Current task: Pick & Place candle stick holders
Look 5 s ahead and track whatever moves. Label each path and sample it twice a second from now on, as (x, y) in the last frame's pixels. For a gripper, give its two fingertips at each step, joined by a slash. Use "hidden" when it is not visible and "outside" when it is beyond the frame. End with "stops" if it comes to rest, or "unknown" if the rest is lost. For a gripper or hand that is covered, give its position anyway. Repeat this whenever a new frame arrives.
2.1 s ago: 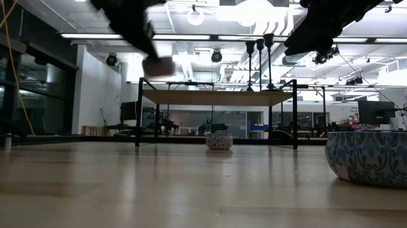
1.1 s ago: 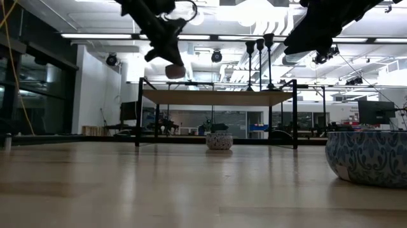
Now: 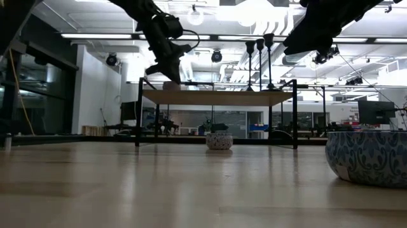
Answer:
robot's left gripper: (179, 82)/(180, 82) (181, 83)/(181, 83) (181, 83)/(181, 83) (181, 87)/(182, 87) (180, 88)/(182, 86) (178, 83)/(181, 80) (176, 71)/(179, 67) (181, 61)/(183, 57) (204, 84)/(203, 83) (213, 121)/(211, 125) (215, 121)/(214, 126)
robot's right gripper: (283, 46)/(284, 54) (283, 46)/(284, 54) (283, 46)/(284, 54) (283, 46)/(284, 54) (283, 46)/(284, 54) (283, 46)/(284, 54) (285, 47)/(285, 55) (288, 52)/(289, 60) (299, 73)/(299, 78) (302, 91)/(302, 94) (295, 80)/(296, 85)

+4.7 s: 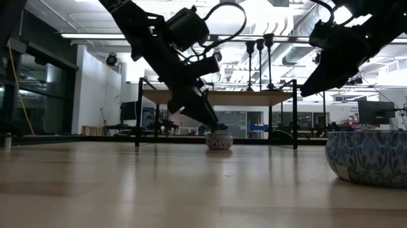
white speckled candle holder: (219, 141) (219, 141) (219, 141) (219, 141) (219, 141) (213, 139) (212, 137) (212, 109) (212, 81) (207, 55) (203, 63)
robot's left gripper: (213, 121)/(212, 125) (218, 126)/(217, 132) (215, 130)/(214, 135) (212, 133)/(211, 138) (211, 133)/(210, 138) (210, 136)/(210, 137) (211, 136)/(211, 136) (202, 107)/(202, 107) (208, 75)/(208, 75) (201, 52)/(201, 52) (199, 65)/(199, 65)
robot's right gripper: (300, 92)/(301, 96) (295, 76)/(295, 82) (293, 73)/(293, 80) stops

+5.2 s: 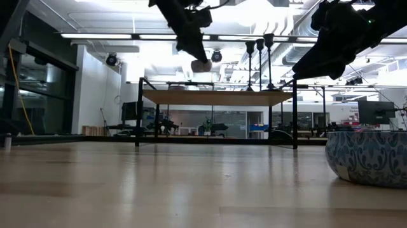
white speckled candle holder: (202, 66) (200, 73) (198, 81) (196, 87) stops
robot's left gripper: (205, 61)/(205, 61) (201, 75)/(201, 75) (200, 79)/(200, 79) (200, 82)/(200, 82) (201, 82)/(201, 81) (199, 83)/(201, 81) (196, 68)/(198, 67) (177, 48)/(179, 46) (153, 48)/(155, 46) (132, 61)/(134, 58) (130, 65)/(131, 62)
robot's right gripper: (292, 71)/(292, 78) (291, 70)/(292, 78) (291, 70)/(292, 78) (291, 70)/(292, 78) (291, 70)/(292, 78) (291, 70)/(292, 78) (293, 72)/(293, 79) (296, 76)/(296, 83) (298, 76)/(297, 84) (319, 75)/(312, 85) (355, 111)/(339, 119)

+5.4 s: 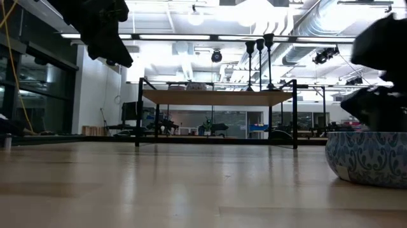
blue and white patterned candle holder: (378, 159) (378, 159) (377, 159) (375, 160) (354, 158) (339, 157) (323, 157) (307, 158) (299, 157) (287, 156) (278, 155)
robot's right gripper: outside/(374, 151) outside/(392, 179) outside/(400, 197) outside/(369, 191) (406, 182)/(343, 178) (392, 183)/(336, 179) (377, 184)/(313, 173) (346, 195)/(286, 176) (311, 183)/(269, 172) (303, 173)/(260, 169) (288, 170)/(247, 159)

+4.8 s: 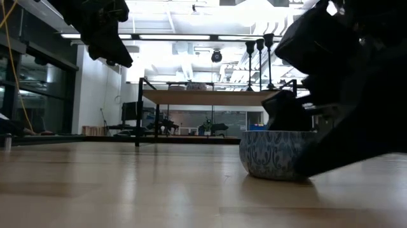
blue and white patterned candle holder: (280, 155) (275, 154) (253, 144) (228, 132) (207, 115) (185, 83) (179, 75) stops
robot's left gripper: (130, 64)/(131, 61) (130, 64)/(131, 61) (131, 63)/(131, 60) (153, 44)/(150, 40) (147, 39)/(138, 37) (146, 42)/(136, 44) (151, 58)/(140, 61) (156, 62)/(146, 66) (158, 68)/(148, 72) (152, 69)/(151, 70) (151, 68)/(151, 68)
robot's right gripper: (294, 174)/(250, 163) (284, 166)/(247, 157) (266, 160)/(242, 153) (228, 135)/(216, 147) (204, 117)/(194, 126) (180, 78)/(174, 97) (175, 68)/(170, 87) stops

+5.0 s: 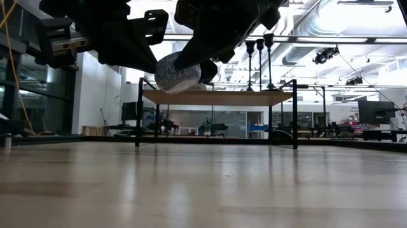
blue and white patterned candle holder: (178, 73) (197, 73) (205, 70) (196, 63) (191, 58) (191, 56) (191, 54) (191, 53) (185, 57) (179, 62) (174, 65)
robot's left gripper: (151, 68)/(151, 68) (157, 63)/(157, 63) (156, 60)/(156, 60) (162, 59)/(159, 60) (172, 58)/(156, 64) (167, 57)/(165, 58) (163, 54)/(163, 54) (163, 54)/(163, 54) (162, 56)/(162, 56) (166, 66)/(166, 66) (166, 62)/(166, 62)
robot's right gripper: (175, 68)/(170, 87) (191, 56)/(185, 78) (208, 66)/(200, 85) (194, 54)/(188, 76) (188, 48)/(182, 70) (189, 48)/(182, 71) (189, 46)/(182, 70) (190, 44)/(182, 68) (198, 48)/(188, 77) (232, 81)/(225, 97) (228, 92)/(228, 99)

